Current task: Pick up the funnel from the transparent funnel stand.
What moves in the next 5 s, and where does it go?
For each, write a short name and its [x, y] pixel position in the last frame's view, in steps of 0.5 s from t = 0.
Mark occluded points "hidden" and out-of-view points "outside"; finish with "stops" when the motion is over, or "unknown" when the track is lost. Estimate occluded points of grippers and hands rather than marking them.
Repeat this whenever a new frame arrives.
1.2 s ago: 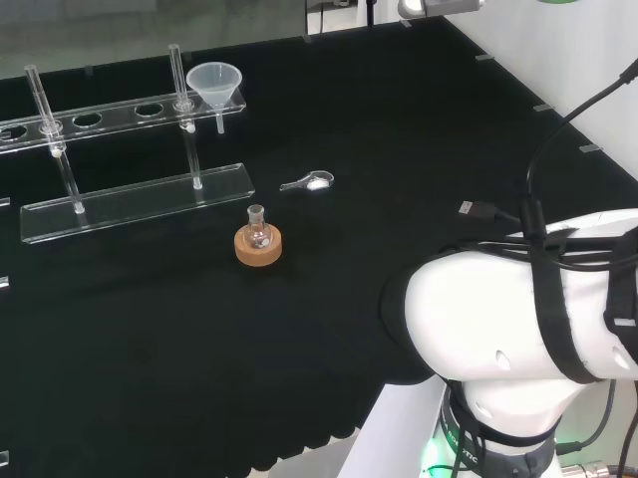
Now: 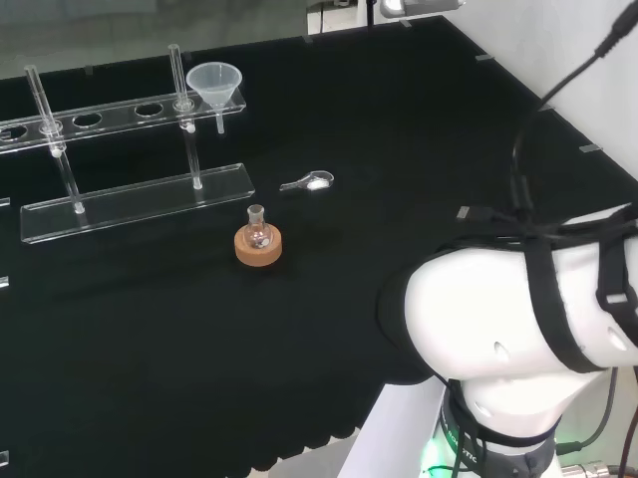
robot's hand: outside outside outside outside [204, 32] [205, 49] [202, 63] [200, 71] [207, 78] [215, 88] [221, 86]

